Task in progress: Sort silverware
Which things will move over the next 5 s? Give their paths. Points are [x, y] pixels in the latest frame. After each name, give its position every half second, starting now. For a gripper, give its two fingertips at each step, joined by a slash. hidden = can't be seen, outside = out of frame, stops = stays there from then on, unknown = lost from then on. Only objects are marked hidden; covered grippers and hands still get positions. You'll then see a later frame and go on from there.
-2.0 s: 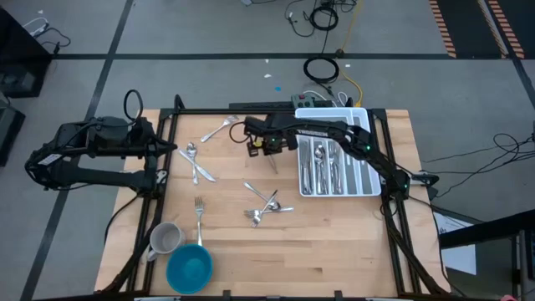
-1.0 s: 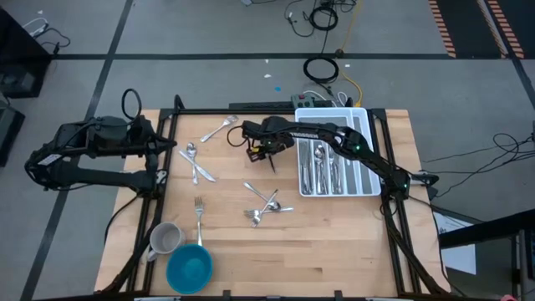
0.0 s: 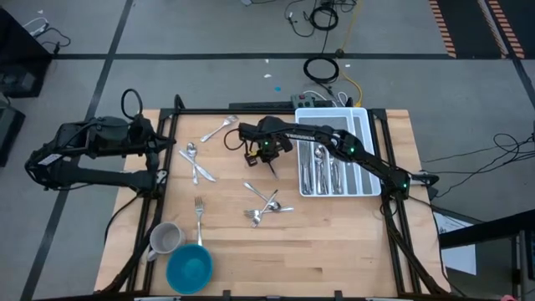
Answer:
silver table knife: [267, 160] [267, 145] [287, 120] [298, 119] [262, 118] [226, 118] [210, 132] [200, 150] [226, 126] [250, 114] [272, 119]
robot's left gripper: [177, 141]/[177, 142] [177, 141]/[177, 142] [179, 137]/[179, 137] [179, 135]/[179, 135] [179, 134]/[179, 134] [180, 130]/[181, 130] [182, 130]/[182, 130] stops
robot's right gripper: [268, 162]/[268, 161] [269, 151]/[269, 151] [290, 127]/[290, 127] [299, 118]/[299, 118] [291, 121]/[291, 121] [240, 129]/[240, 129] [211, 152]/[211, 152] [203, 152]/[203, 152] [227, 120]/[227, 120] [262, 111]/[262, 111] [334, 92]/[334, 92]

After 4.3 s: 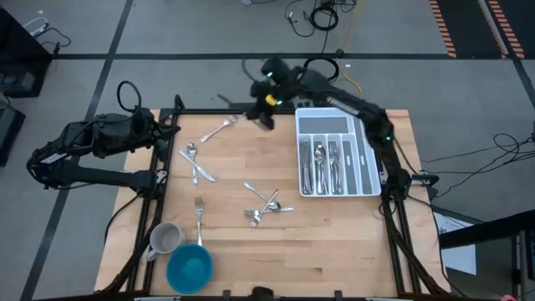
silver table knife: [242, 112] [263, 117] [285, 123] [306, 128] [310, 150] [307, 164] stops
robot's left gripper: [181, 128]/[182, 128] [181, 127]/[181, 128] [182, 124]/[183, 124] [182, 125]/[183, 126] [183, 125]/[183, 126] [183, 125]/[183, 126] [182, 126]/[183, 126] [199, 127]/[200, 127] [224, 118]/[224, 119] [225, 114]/[225, 114] [225, 122]/[229, 126]
robot's right gripper: [247, 117]/[247, 117] [302, 93]/[302, 93] [334, 106]/[334, 106] [306, 139]/[306, 139] [308, 159]/[308, 159] [304, 169]/[304, 169] [303, 170]/[308, 170] [292, 154]/[303, 150] [327, 131]/[338, 123] [345, 130]/[356, 123] [348, 132]/[360, 124]

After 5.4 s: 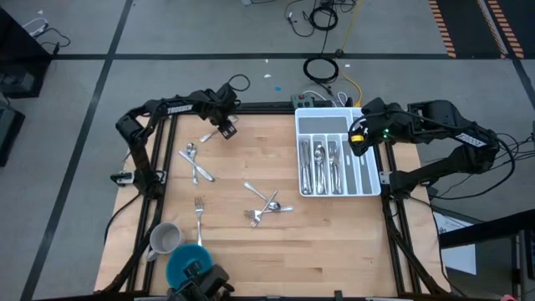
silver fork: [220, 128] [223, 125] [225, 122] [238, 122] [242, 144] [244, 156] [244, 157] [244, 157] [244, 156] [242, 155] [277, 145]
robot's left gripper: [222, 121]/[226, 127] [224, 126]/[226, 129] [226, 118]/[227, 119] [242, 121]/[242, 122] [245, 137]/[245, 137] [249, 154]/[249, 155] [250, 156]/[250, 156] [250, 155]/[250, 156] [251, 154]/[250, 155] [252, 152]/[248, 157] [241, 147]/[239, 152]
robot's right gripper: [349, 132]/[360, 124] [347, 132]/[359, 124] [349, 127]/[361, 119] [334, 124]/[342, 110] [299, 130]/[303, 112] [279, 143]/[279, 125] [263, 149]/[262, 131] [263, 140]/[263, 131] [263, 134]/[263, 134] [264, 133]/[264, 133] [293, 134]/[293, 134]

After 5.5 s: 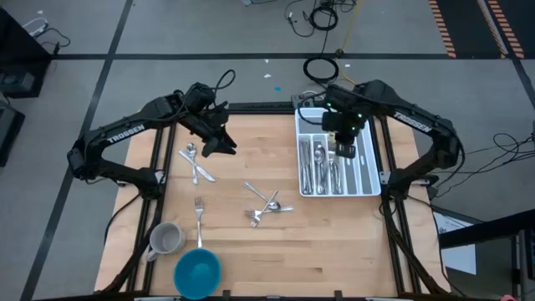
silver fork: [329, 151] [331, 152] [331, 150] [351, 166] [350, 167] [341, 162] [336, 163] stops
robot's right gripper: [335, 143]/[335, 143] [336, 133]/[336, 133] [341, 129]/[341, 129] [358, 148]/[358, 148] [354, 153]/[354, 153] [346, 145]/[346, 145] [335, 146]/[335, 146] [331, 144]/[331, 144] [332, 145]/[332, 139] [314, 132]/[314, 122] [270, 179]/[265, 169]

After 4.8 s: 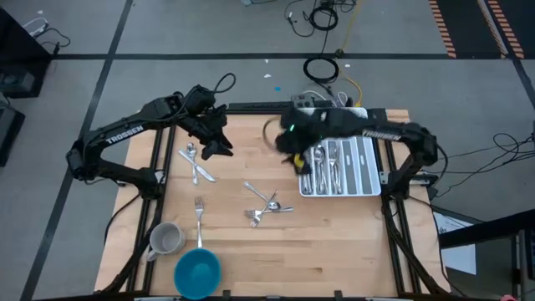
silver fork: [264, 210] [264, 210] [264, 210] [265, 209] [265, 207] [266, 206] [266, 204] [266, 201] stops
robot's left gripper: [232, 147]/[232, 154] [217, 149]/[216, 156] [209, 150]/[208, 158] stops
robot's right gripper: [283, 160]/[281, 150] [262, 191]/[257, 182] [259, 210]/[252, 202] [268, 213]/[261, 207] [266, 208]/[265, 208] [266, 210]/[263, 206] [267, 204]/[263, 200] [266, 199]/[263, 195] [265, 201]/[263, 198] [266, 201]/[263, 198] [269, 198]/[269, 198]

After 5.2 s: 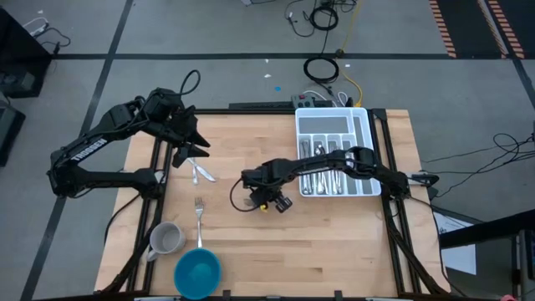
silver fork: [267, 196] [261, 179] [284, 150] [309, 149] [324, 154] [330, 160] [336, 165] stops
robot's left gripper: [209, 147]/[208, 156] [210, 146]/[209, 154] [212, 142]/[211, 151] [214, 140]/[213, 149] stops
robot's right gripper: [268, 197]/[268, 197] [259, 185]/[259, 185] [275, 145]/[275, 145] [305, 132]/[305, 132] [341, 152]/[341, 152] [334, 168]/[334, 168] [336, 166]/[336, 166] [332, 164]/[339, 163] [296, 145]/[305, 143] [276, 188]/[285, 187] [275, 208]/[287, 209]

